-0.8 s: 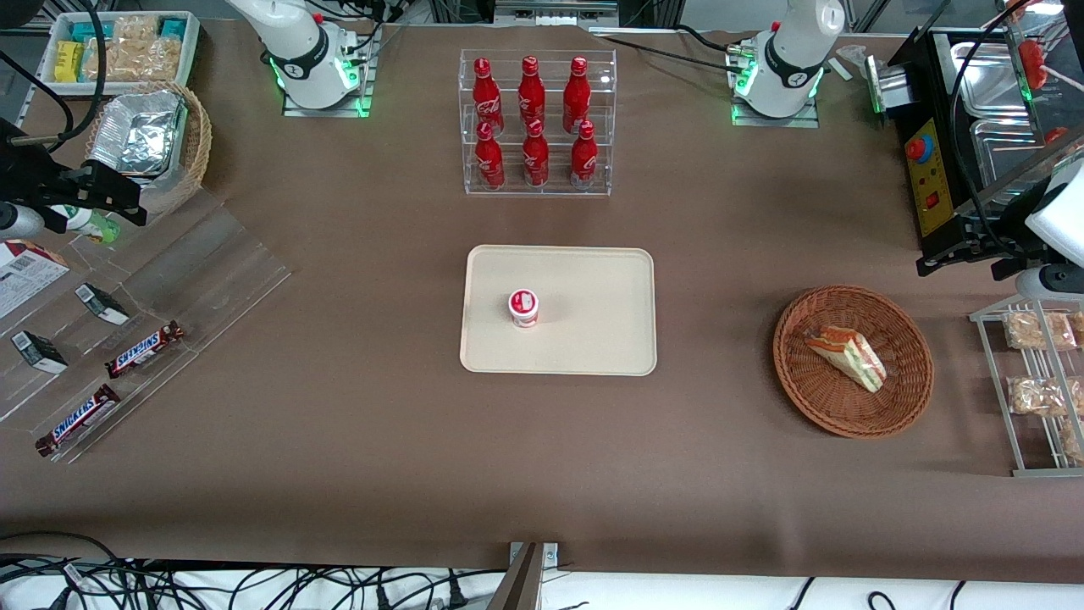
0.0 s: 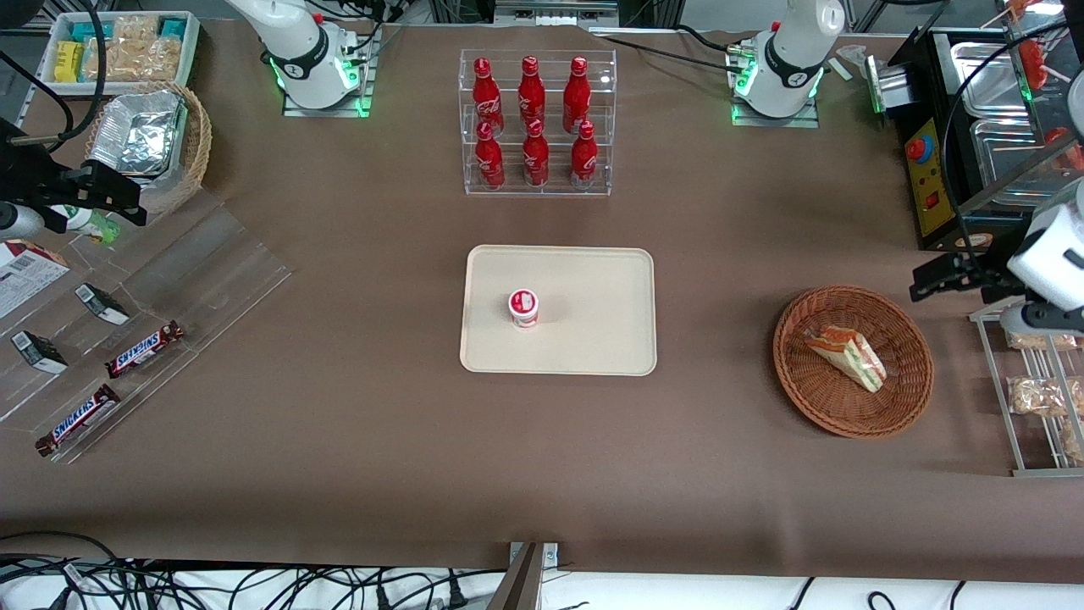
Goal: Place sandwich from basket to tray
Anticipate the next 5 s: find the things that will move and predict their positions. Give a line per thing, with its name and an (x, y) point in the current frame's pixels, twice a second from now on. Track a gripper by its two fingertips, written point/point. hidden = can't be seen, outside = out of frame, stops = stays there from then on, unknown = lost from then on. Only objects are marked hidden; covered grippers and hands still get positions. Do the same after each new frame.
wrapped triangular sandwich: (850, 358) (850, 358) (850, 358) (850, 358) (850, 358) (850, 359) (870, 359) (870, 352) (833, 342) (747, 317) (670, 310)
gripper: (914, 295)/(981, 297) (901, 344)/(956, 333) (870, 355)/(912, 332) (847, 359)/(880, 329) (831, 362)/(862, 333) (835, 358)/(850, 343) (858, 356)/(869, 347) (888, 343)/(897, 337) (827, 326)/(838, 323) (741, 299)/(752, 298) (658, 278)/(670, 280)

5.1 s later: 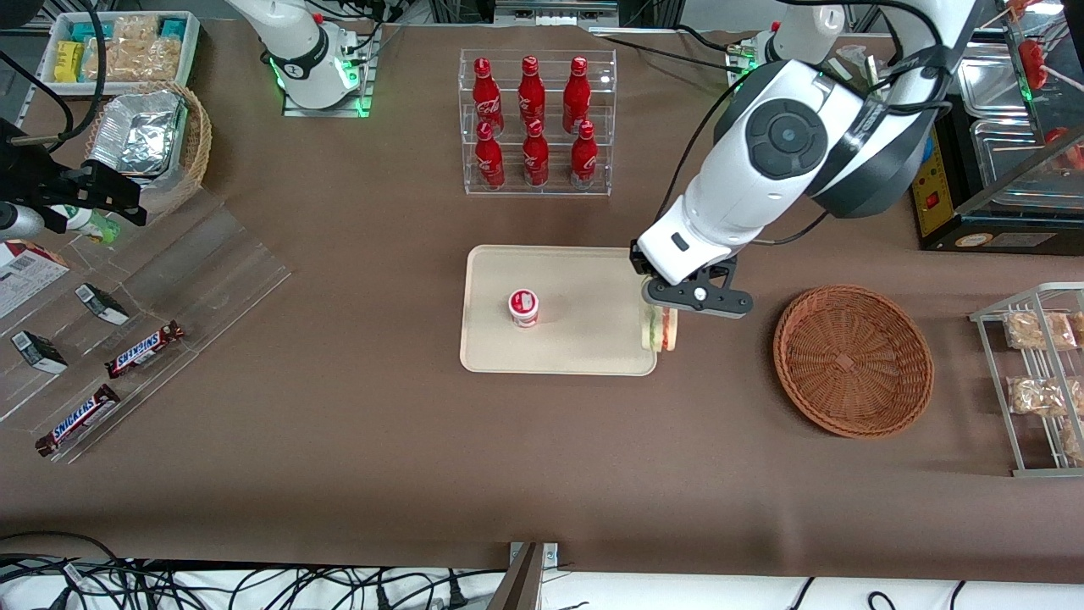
wrapped triangular sandwich: (659, 310) (633, 318) (617, 320) (608, 317) stops
gripper: (653, 280)/(664, 282) (627, 297)/(638, 300) (611, 302)/(620, 304) (600, 298)/(608, 299) (592, 295)/(615, 297) (584, 296)/(629, 299) (655, 334)/(707, 320) (729, 349)/(782, 325) (786, 320)/(846, 301) (873, 256)/(941, 249) (874, 227)/(944, 229)

